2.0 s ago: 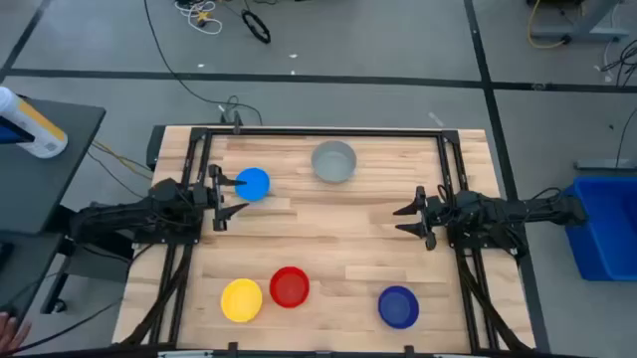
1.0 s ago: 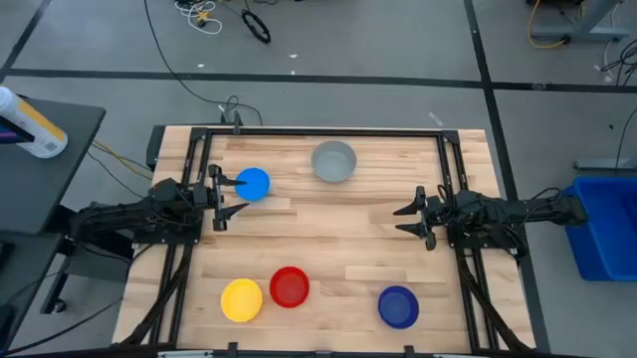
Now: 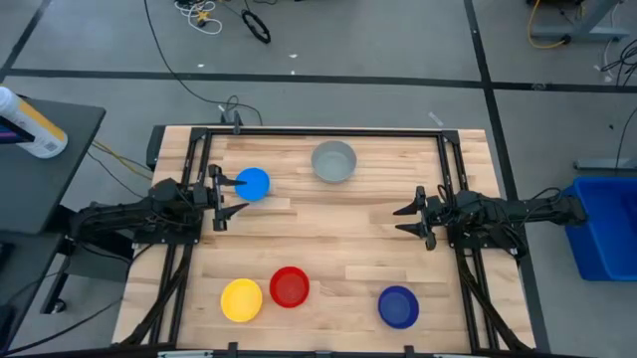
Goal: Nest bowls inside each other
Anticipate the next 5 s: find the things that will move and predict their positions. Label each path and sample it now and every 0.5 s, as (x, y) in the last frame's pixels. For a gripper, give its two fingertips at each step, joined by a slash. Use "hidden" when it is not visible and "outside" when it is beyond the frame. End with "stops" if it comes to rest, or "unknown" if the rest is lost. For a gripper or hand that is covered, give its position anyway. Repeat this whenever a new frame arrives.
dark blue bowl: (398, 307) (398, 307) (398, 307) (398, 307) (398, 307) (398, 307) (398, 307) (398, 307) (398, 307) (366, 237) (333, 167)
robot's left gripper: (247, 183)/(249, 203) (247, 183)/(249, 203) (249, 184)/(249, 203) (250, 184)/(250, 201) (256, 197)/(257, 213) stops
robot's right gripper: (396, 227)/(394, 215) (395, 220)/(394, 208) (400, 216)/(397, 203) (394, 221)/(393, 210) (392, 237)/(392, 229) (394, 269)/(395, 260) (400, 292)/(402, 283) (403, 292)/(405, 282) (403, 290)/(403, 289) (361, 230)/(361, 230) (344, 154)/(344, 154)

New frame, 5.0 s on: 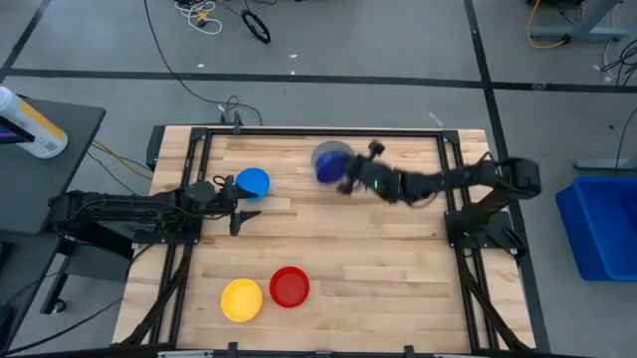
light blue bowl: (252, 184) (252, 184) (252, 184) (252, 184) (252, 184) (250, 184) (264, 178) (298, 166) (322, 162) (336, 161) (335, 163)
robot's left gripper: (259, 196)/(262, 212) (259, 196)/(262, 211) (259, 196)/(262, 211) (259, 194)/(262, 209) (253, 186)/(260, 199) (256, 194)/(261, 205) (271, 195)/(271, 195) (318, 185)/(318, 185) (344, 175)/(344, 175) (337, 177)/(337, 178) (337, 170)/(338, 182)
robot's right gripper: (344, 154)/(344, 154) (349, 147)/(349, 147) (343, 157)/(343, 156) (332, 153)/(338, 144) (307, 151)/(313, 138) (343, 160)/(351, 145) (364, 188)/(370, 177) (386, 188)/(393, 181) (386, 204)/(392, 196) stops

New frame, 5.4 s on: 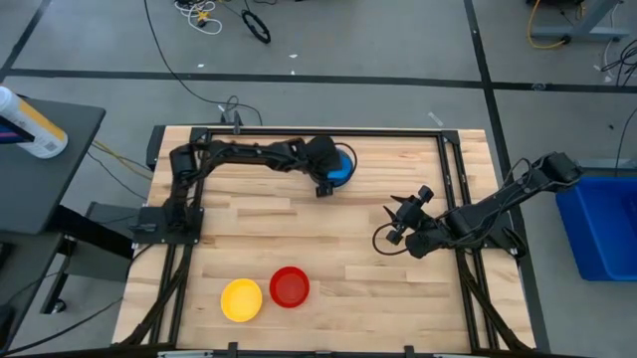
robot's left gripper: (338, 165)/(339, 181) (333, 158)/(336, 174) (334, 165)/(337, 181) (305, 205)/(305, 223) (294, 217)/(296, 236) (295, 217)/(297, 236) (297, 221)/(298, 241) (297, 228)/(297, 247) (295, 239)/(294, 259) (292, 259)/(291, 277) (290, 263)/(290, 277)
robot's right gripper: (385, 206)/(391, 196) (384, 208)/(391, 197) (384, 208)/(391, 197) (384, 212)/(391, 201) (408, 246)/(408, 233) (426, 272)/(420, 259) (424, 266)/(418, 252) (404, 235)/(403, 221) stops

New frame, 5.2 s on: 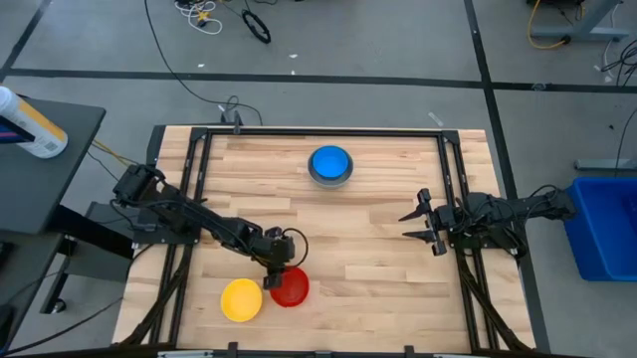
red bowl: (289, 286) (315, 250) (327, 167) (332, 159) (330, 160) (326, 162) stops
robot's left gripper: (289, 263)/(289, 271) (318, 229)/(318, 229) (326, 151)/(326, 151) (330, 145)/(330, 145) (323, 149)/(323, 149) (323, 145)/(326, 151) (326, 133)/(332, 145) (323, 139)/(327, 145) (314, 147)/(319, 158) (267, 222)/(270, 236) (246, 259)/(246, 272)
robot's right gripper: (402, 234)/(399, 221) (402, 234)/(398, 221) (402, 235)/(398, 221) (401, 234)/(398, 221) (401, 234)/(398, 221) (401, 234)/(397, 221) (401, 234)/(398, 221) (401, 234)/(397, 221) (400, 235)/(396, 222) (402, 240)/(397, 227) (441, 272)/(429, 262)

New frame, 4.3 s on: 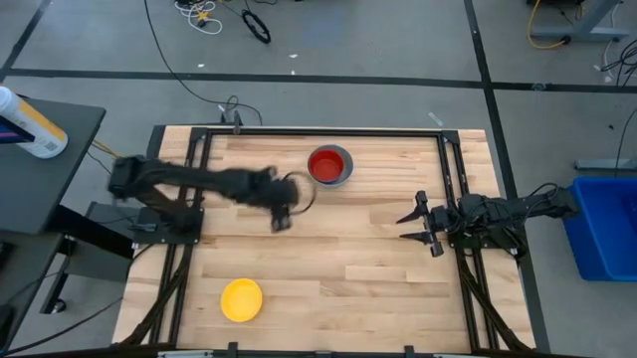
yellow bowl: (241, 300) (241, 300) (241, 300) (241, 300) (241, 300) (242, 300) (270, 271) (301, 203) (320, 163) stops
robot's left gripper: (286, 192)/(289, 205) (249, 253)/(250, 266) (244, 265)/(243, 279) (240, 271)/(239, 284) (239, 276)/(240, 289) (242, 277)/(242, 286) (269, 252)/(269, 252) (303, 168)/(303, 168) (323, 145)/(323, 145) (318, 153)/(318, 153) (316, 154)/(319, 159)
robot's right gripper: (400, 236)/(396, 223) (420, 262)/(409, 250) (419, 252)/(411, 239) (397, 220)/(395, 208) stops

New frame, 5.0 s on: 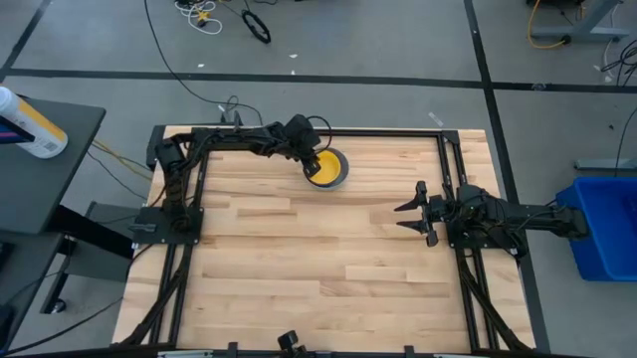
robot's left gripper: (316, 154)/(319, 159) (319, 136)/(326, 151) (302, 162)/(305, 177) (256, 202)/(255, 216) (253, 211)/(250, 225) stops
robot's right gripper: (397, 223)/(394, 210) (397, 223)/(394, 211) (396, 224)/(394, 211) (396, 224)/(393, 212) (396, 224)/(393, 212) (396, 223)/(393, 212) (396, 224)/(393, 212) (397, 220)/(394, 209) (411, 236)/(404, 223) (404, 243)/(399, 229) (401, 237)/(398, 223)

